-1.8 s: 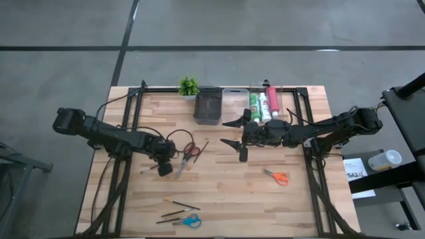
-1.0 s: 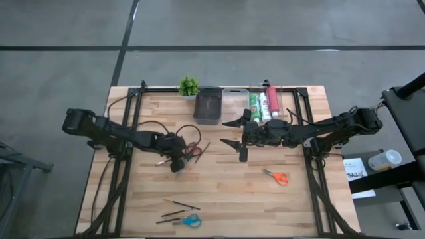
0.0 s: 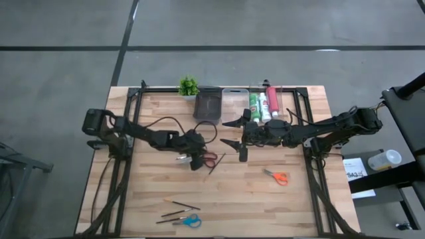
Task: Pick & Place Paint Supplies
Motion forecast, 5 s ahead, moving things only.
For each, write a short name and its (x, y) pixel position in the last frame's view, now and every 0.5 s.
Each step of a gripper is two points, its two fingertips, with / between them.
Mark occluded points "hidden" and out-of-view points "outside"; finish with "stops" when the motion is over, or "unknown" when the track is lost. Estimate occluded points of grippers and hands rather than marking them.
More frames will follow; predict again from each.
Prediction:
short black paintbrush: (187, 156) (187, 153) (193, 147) (203, 135) (213, 121) (219, 116) (226, 110) stops
robot's left gripper: (206, 152)/(206, 153) (206, 148)/(206, 150) (212, 142)/(213, 143) (220, 119)/(220, 120) (220, 100)/(220, 100) (228, 94)/(229, 94) (233, 93)/(234, 93) (229, 93)/(230, 93) (228, 96)/(229, 95) stops

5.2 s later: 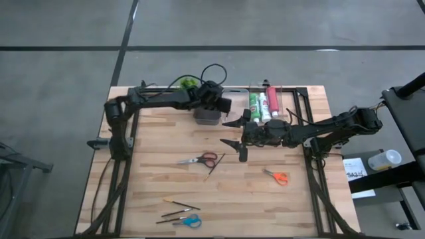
robot's left gripper: (222, 103)/(225, 104) (207, 127)/(210, 129) (200, 151)/(203, 154) (205, 166)/(208, 169) (205, 175)/(208, 178) stops

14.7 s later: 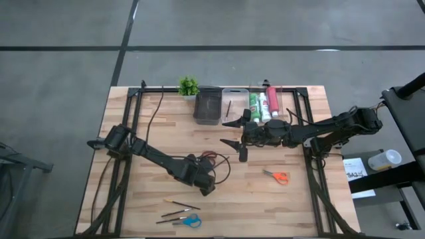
long dark paintbrush: (215, 167) (216, 166) (215, 161) (219, 130) (232, 109) (237, 96) (237, 98) (236, 101) (233, 107) (231, 111) (231, 111)
robot's left gripper: (205, 173)/(206, 173) (206, 172)/(206, 172) (208, 169)/(208, 169) (216, 138)/(216, 138) (227, 119)/(227, 119) (233, 107)/(233, 107) (233, 108)/(233, 108) (233, 111)/(233, 111) (231, 113)/(232, 113) (232, 110)/(235, 111) (231, 107)/(234, 109)

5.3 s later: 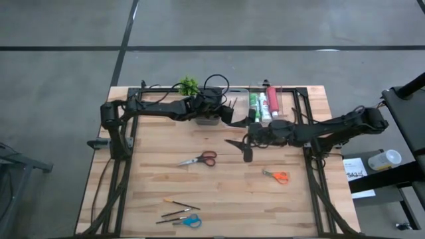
robot's left gripper: (230, 108)/(233, 110) (230, 108)/(234, 110) (231, 110)/(234, 112) (231, 110)/(235, 112) (232, 111)/(235, 113) (219, 139)/(221, 144) (186, 170)/(189, 174) (178, 190)/(181, 194) (169, 207)/(170, 212) (170, 207)/(169, 213) (171, 198)/(170, 204)
robot's right gripper: (225, 140)/(228, 125) (246, 156)/(245, 140) (262, 147)/(262, 131) stops

